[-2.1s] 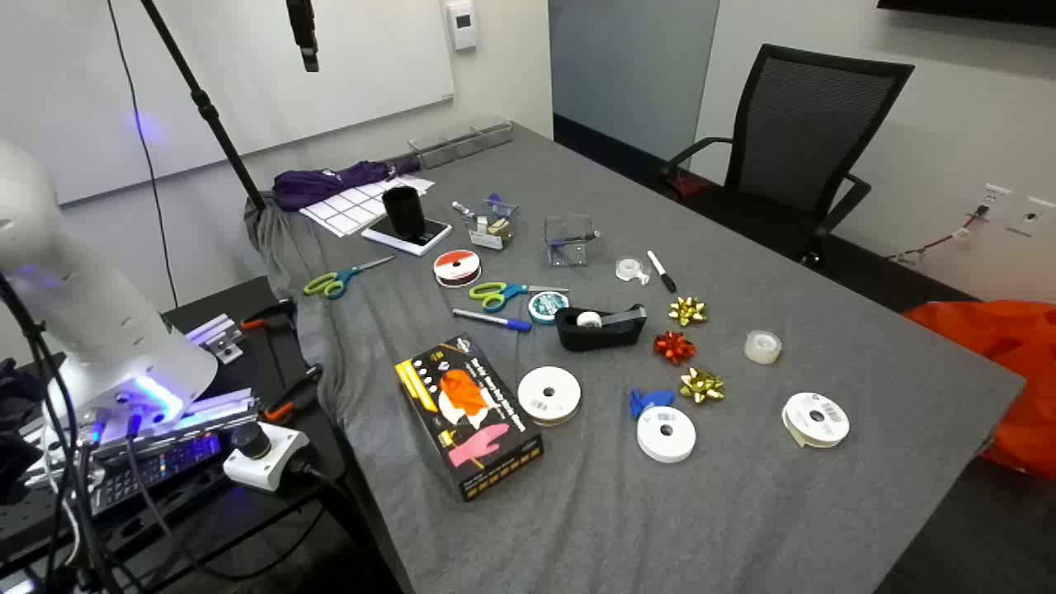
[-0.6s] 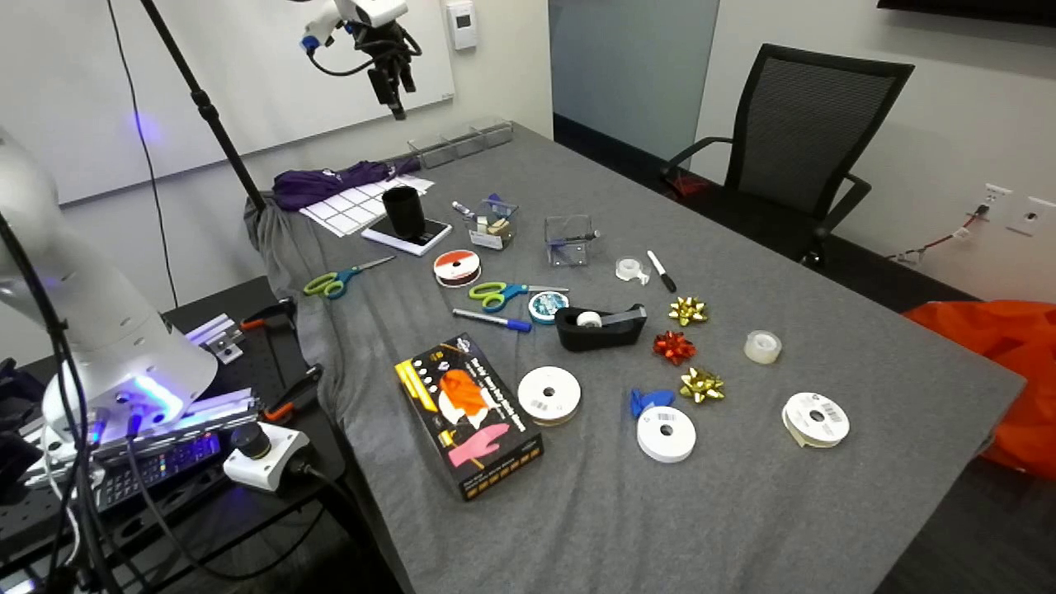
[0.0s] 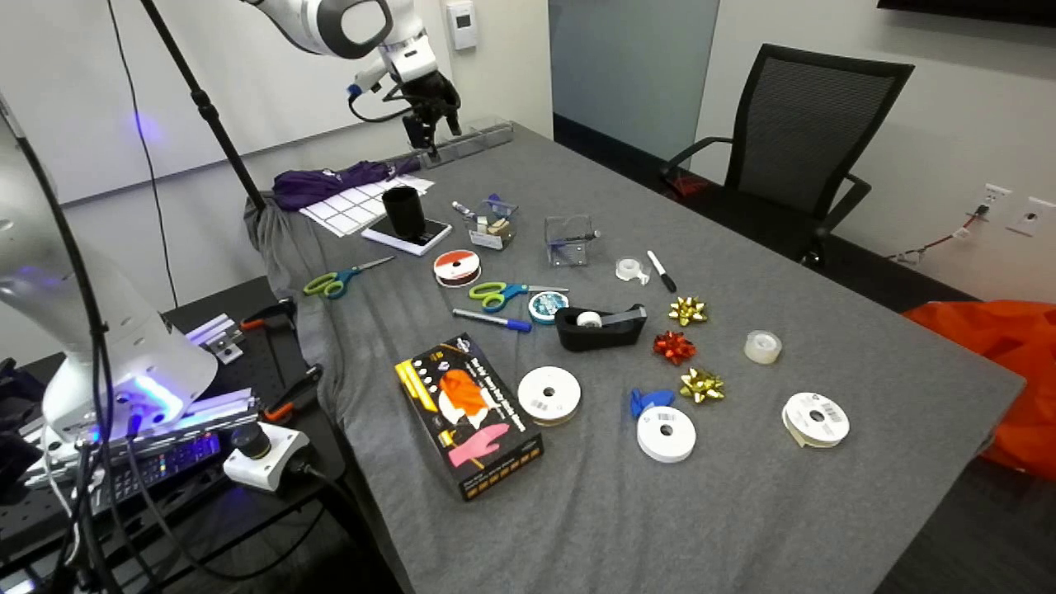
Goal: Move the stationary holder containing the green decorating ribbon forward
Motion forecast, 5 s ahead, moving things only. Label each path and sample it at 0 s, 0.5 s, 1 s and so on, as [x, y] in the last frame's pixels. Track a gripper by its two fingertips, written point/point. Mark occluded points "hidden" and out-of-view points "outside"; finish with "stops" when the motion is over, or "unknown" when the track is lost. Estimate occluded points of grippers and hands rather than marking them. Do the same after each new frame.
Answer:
clear stationery holder with green ribbon: [492, 226] [492, 226] [492, 226] [492, 226] [492, 226] [492, 226] [492, 226] [492, 226] [495, 225] [491, 222] [472, 218]
gripper: [438, 158]/[456, 133] [466, 179]/[488, 157] [473, 179]/[495, 158] [464, 199]/[486, 179] [461, 219]/[484, 200] [464, 229]/[488, 211] [475, 233]/[493, 217] [488, 232]/[494, 227] [494, 228]/[495, 227] [493, 224]/[494, 222] [481, 217]/[482, 216]

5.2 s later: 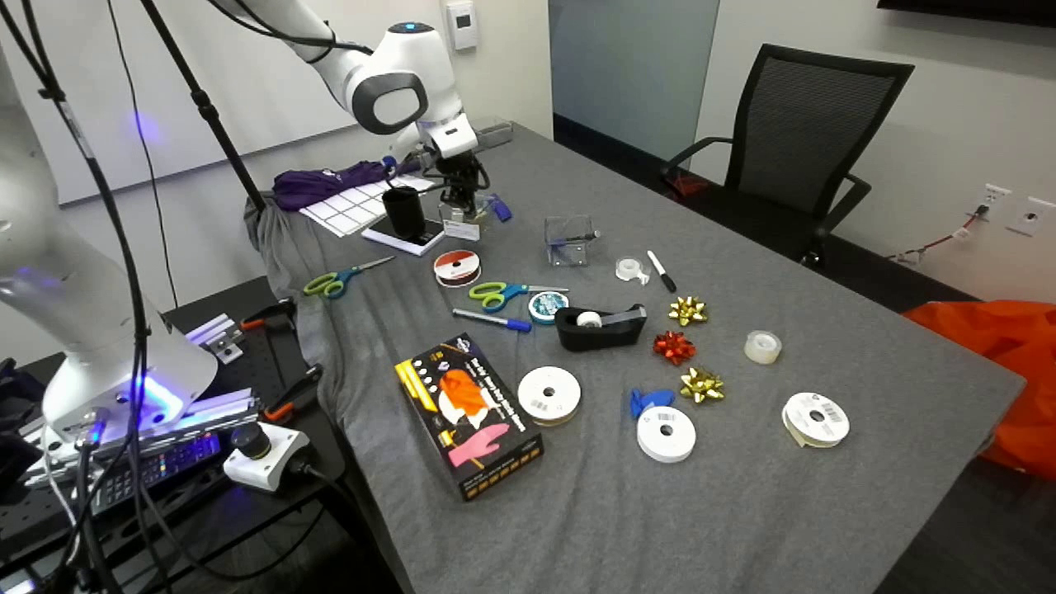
clear stationery holder with green ribbon: [464, 216] [437, 240] [411, 264] [406, 268] [412, 274] [420, 277] [422, 280] [424, 285] [428, 299] [431, 313] [432, 315]
gripper: [473, 216]/[473, 215] [441, 231]/[441, 230] [428, 258]/[428, 256] [427, 266]/[426, 264] [434, 269]/[433, 267] [444, 271]/[443, 269] [443, 274]/[442, 272] [444, 278]/[443, 276] [447, 295]/[446, 293] [451, 312]/[443, 301] [459, 317]/[438, 292]

